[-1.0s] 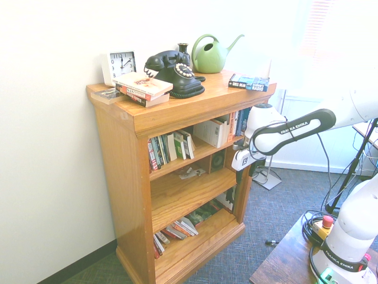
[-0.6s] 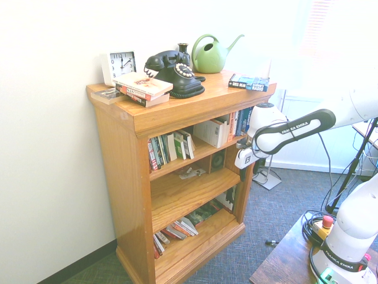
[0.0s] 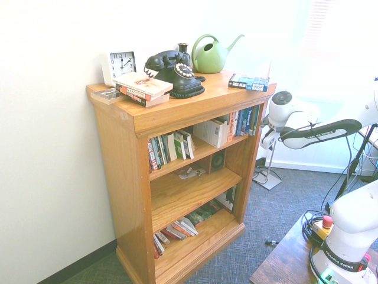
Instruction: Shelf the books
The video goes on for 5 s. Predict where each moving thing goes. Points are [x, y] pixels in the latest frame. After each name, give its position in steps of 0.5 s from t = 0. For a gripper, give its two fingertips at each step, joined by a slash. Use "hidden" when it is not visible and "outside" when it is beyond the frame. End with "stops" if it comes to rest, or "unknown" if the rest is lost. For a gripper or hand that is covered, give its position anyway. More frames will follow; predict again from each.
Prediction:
blue paperback book: [249, 82] [249, 82] [249, 82] [249, 82] [249, 82] [249, 82] [249, 82] [249, 82] [252, 82] [263, 77] [267, 94]
robot gripper: [262, 156]/[273, 149] [271, 129]/[277, 115] [273, 107]/[277, 91] [269, 100]/[273, 84] [260, 95]/[263, 79] [258, 91]/[261, 77] [259, 88]/[261, 82] [260, 89]/[262, 83] [263, 89]/[265, 83] [272, 89]/[275, 83] [276, 111]/[280, 106]

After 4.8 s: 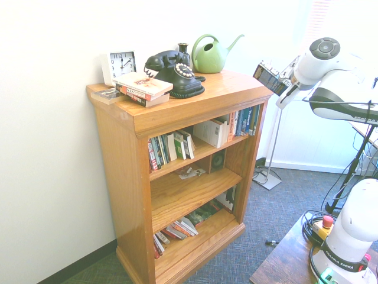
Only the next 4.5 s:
blue paperback book: [272, 79] [261, 116] [246, 139] [228, 142] [217, 141] [208, 140] [204, 139] [202, 140] stops
robot gripper: [279, 95]/[283, 90] [271, 135]/[275, 131] [257, 160]/[262, 157] [237, 162]/[242, 159] [224, 160]/[229, 157] [215, 158]/[220, 155] [210, 157]/[214, 154] [207, 157]/[212, 154] [206, 157]/[213, 153] [205, 157]/[215, 152]

